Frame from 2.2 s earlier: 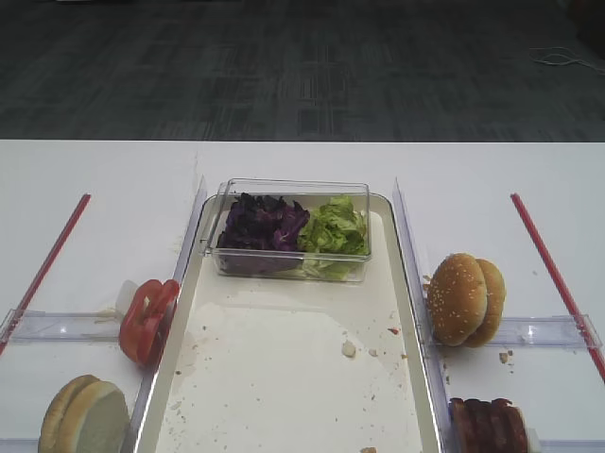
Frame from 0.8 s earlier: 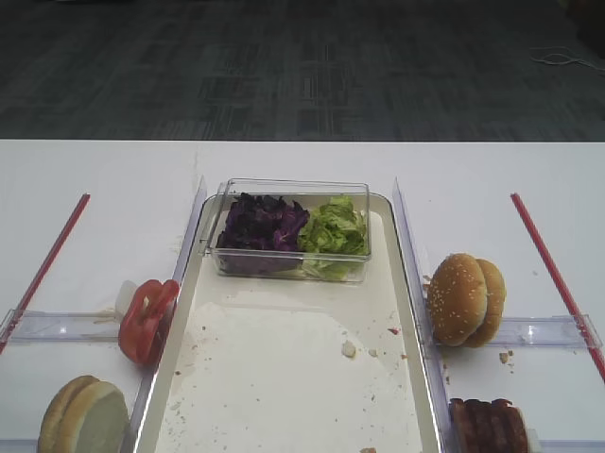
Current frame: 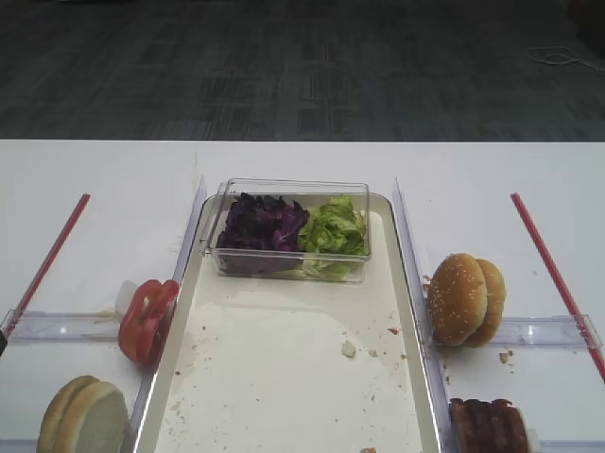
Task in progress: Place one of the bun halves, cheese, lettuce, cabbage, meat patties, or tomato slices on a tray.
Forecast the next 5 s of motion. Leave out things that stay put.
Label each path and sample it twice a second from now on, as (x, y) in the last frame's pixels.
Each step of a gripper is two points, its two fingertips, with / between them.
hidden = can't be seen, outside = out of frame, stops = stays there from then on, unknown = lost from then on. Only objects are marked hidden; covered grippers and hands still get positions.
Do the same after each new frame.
robot's left gripper: outside outside outside/(45, 403) outside (37, 451)/outside (63, 418)/(126, 423) (56, 421)/(119, 427) (71, 422)/(132, 427) (76, 422)/(130, 427) (70, 429)/(110, 434) (72, 430)/(94, 433)

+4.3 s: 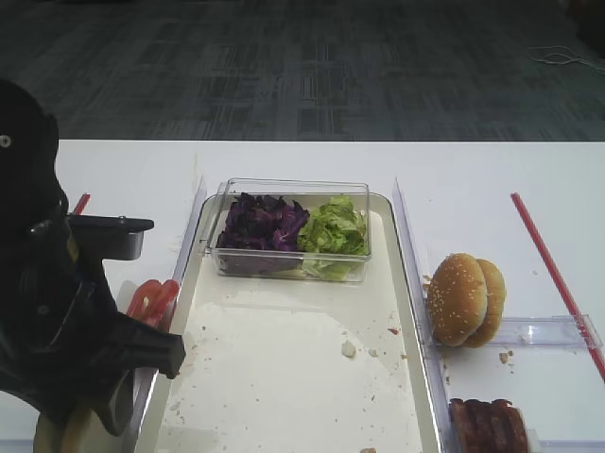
plain bun half: (97, 427) (96, 420) (94, 412) (104, 404) (158, 388) (213, 373) (263, 356) (273, 350) (276, 354) (279, 358) (282, 361)
robot's left gripper: (73, 419)/(117, 424) (73, 431)/(102, 435) (74, 429)/(89, 432) (94, 384)/(108, 387) (140, 346)/(153, 349) (198, 353)/(208, 354) (241, 347)/(249, 345) (257, 344)/(265, 342) (259, 348)/(266, 346) (256, 349)/(270, 345) (248, 335)/(283, 326)

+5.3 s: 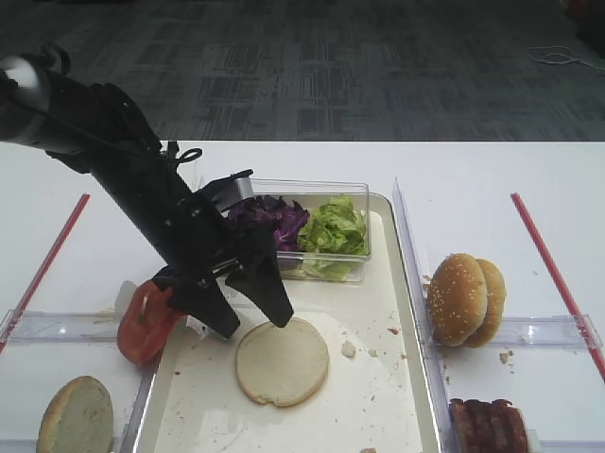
robot's left gripper: (242, 336)/(283, 327) (202, 266)/(248, 264) (89, 176)/(144, 190) (57, 167)/(115, 183) outside/(11, 166) outside outside outside outside outside outside

